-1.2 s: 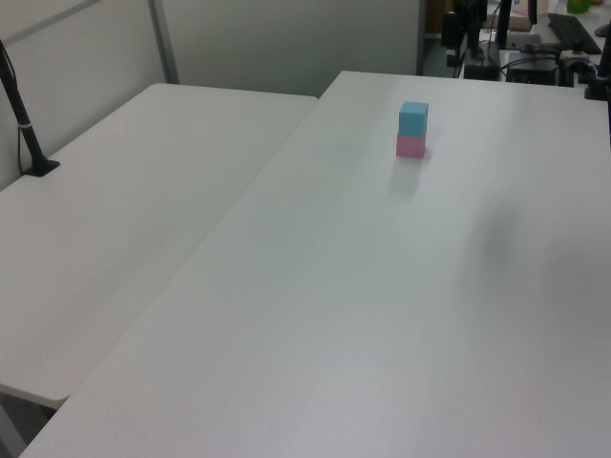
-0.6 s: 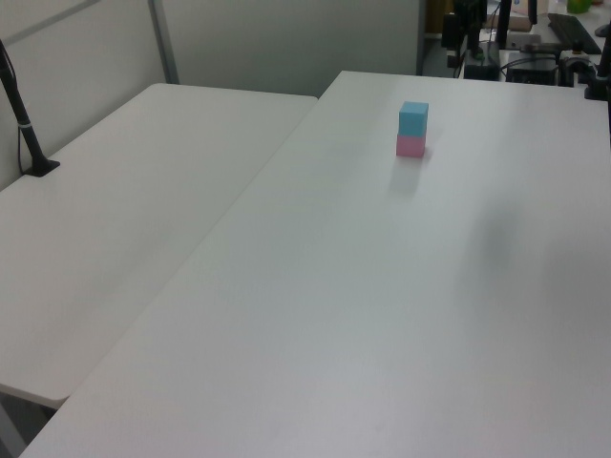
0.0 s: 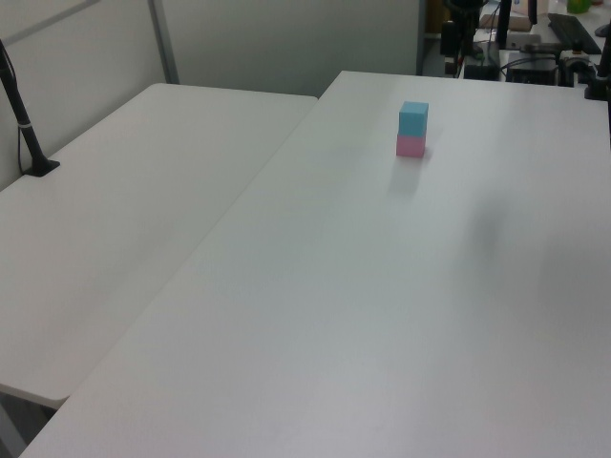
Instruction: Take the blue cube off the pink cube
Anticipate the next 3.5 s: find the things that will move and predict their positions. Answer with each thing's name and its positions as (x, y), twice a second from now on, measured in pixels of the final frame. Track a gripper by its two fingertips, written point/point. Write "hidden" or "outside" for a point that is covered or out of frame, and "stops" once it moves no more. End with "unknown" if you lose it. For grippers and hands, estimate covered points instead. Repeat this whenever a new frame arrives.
blue cube: (413, 119) (413, 119) (413, 119) (413, 119) (402, 122) (378, 155) (367, 187) (368, 189)
black robot gripper: (450, 73)/(454, 53) (446, 91)/(451, 70) (430, 111)/(436, 88) (419, 122)/(424, 104) (405, 128)/(409, 114) (380, 160)/(385, 145) (370, 184)/(377, 163) (391, 146)/(400, 122)

